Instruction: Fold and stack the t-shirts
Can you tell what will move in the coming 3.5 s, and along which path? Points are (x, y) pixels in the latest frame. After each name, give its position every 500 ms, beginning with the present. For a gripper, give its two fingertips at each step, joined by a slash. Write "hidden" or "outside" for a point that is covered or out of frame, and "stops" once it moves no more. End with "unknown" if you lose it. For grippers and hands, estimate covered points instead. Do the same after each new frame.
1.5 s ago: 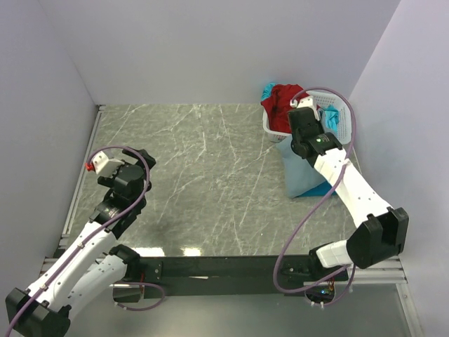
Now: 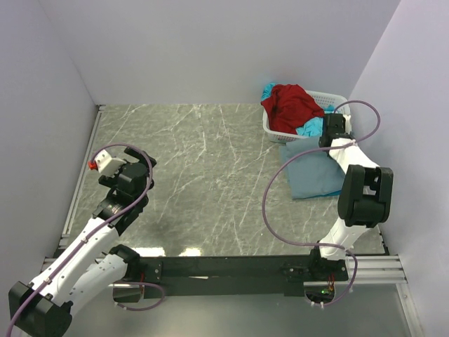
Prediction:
grey-blue folded t-shirt: (315, 168) (316, 168) (316, 168) (316, 168) (319, 172) (321, 175) stops
bright blue folded t-shirt: (318, 171) (318, 171) (318, 171) (318, 171) (320, 175) (321, 179) stops
robot's right gripper: (345, 158)/(347, 158) (335, 160)/(357, 163) (331, 141)/(350, 147) (323, 157)/(338, 164) (323, 170)/(336, 179) (326, 172)/(342, 184) (319, 160)/(339, 166) (319, 154)/(339, 157)

